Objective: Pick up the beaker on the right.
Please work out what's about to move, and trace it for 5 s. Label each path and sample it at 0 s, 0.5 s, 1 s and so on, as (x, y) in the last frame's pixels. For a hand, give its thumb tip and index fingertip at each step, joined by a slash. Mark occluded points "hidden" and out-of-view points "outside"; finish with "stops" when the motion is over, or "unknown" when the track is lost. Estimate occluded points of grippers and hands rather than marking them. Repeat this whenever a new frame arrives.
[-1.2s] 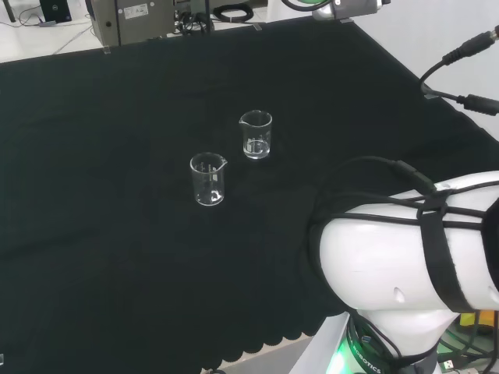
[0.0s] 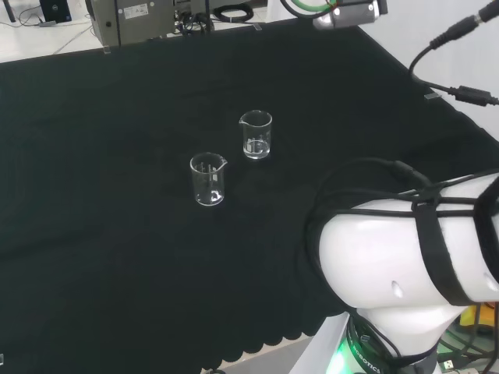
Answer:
white and black robot hand: outside outside (275, 40)/(288, 9) (279, 75)/(292, 44) (271, 82)/(281, 52) (257, 114)/(263, 83) (256, 124)/(259, 92) (254, 132)/(257, 98) (250, 137)/(254, 102) (249, 139)/(253, 105) (248, 142)/(251, 107)

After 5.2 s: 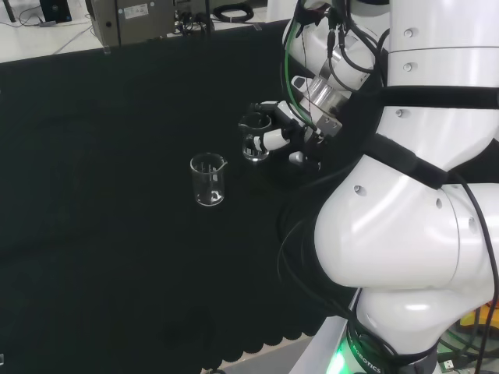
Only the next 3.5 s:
clear glass beaker with liquid: (255, 136) (256, 136) (254, 136) (253, 137) (253, 134) (257, 115) (262, 102) (267, 100)
white and black robot hand: (247, 143)/(251, 108) (246, 139)/(249, 108) (243, 140)/(247, 114) (242, 141)/(247, 117) (242, 139)/(248, 115) (246, 122)/(252, 95) (251, 111)/(256, 81) (256, 110)/(260, 77)

